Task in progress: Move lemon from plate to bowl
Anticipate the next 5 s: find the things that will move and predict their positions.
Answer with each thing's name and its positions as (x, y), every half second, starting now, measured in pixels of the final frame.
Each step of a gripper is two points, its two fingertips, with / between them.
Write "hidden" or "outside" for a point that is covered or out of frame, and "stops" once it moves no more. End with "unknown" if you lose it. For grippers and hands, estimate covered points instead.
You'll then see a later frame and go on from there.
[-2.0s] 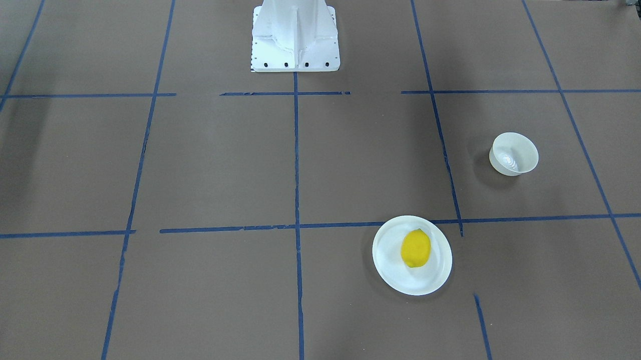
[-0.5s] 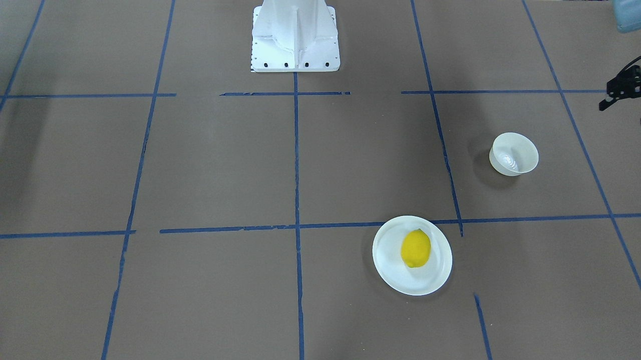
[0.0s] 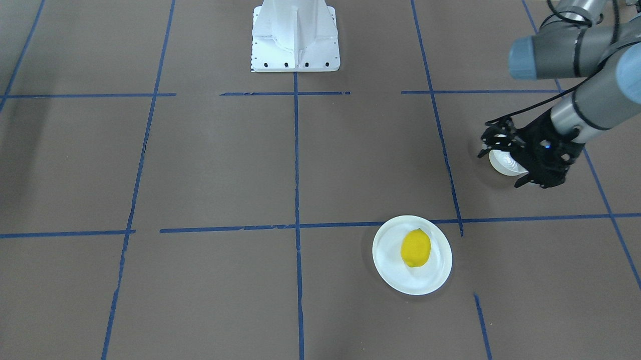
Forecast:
yellow lemon: (416, 248) (416, 248) (416, 248) (416, 248) (416, 249) (416, 250) (421, 246) (469, 196) (512, 153) (519, 149) (521, 148)
robot's left gripper: (518, 184)/(483, 157) (459, 219)/(426, 191) (445, 253)/(409, 230) (432, 255)/(397, 237) (432, 259)/(397, 241) (433, 265)/(400, 247) (428, 259)/(403, 246) (473, 206)/(448, 193) (521, 161)/(496, 152) (528, 157)/(503, 149) (530, 157)/(506, 150)

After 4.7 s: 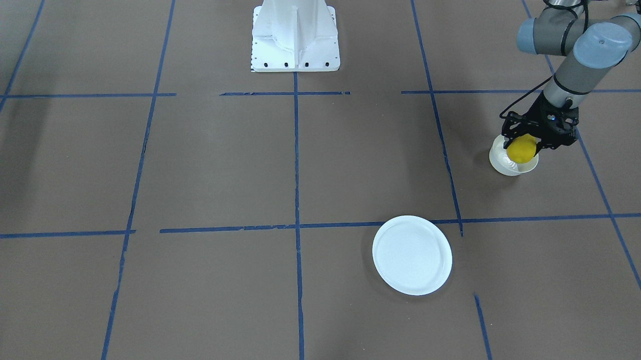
robot's left gripper: (529, 157)/(504, 150) (530, 157)/(505, 150) (530, 156)/(500, 147) (528, 150)/(496, 139) (612, 137)/(576, 130) outside outside outside outside outside outside

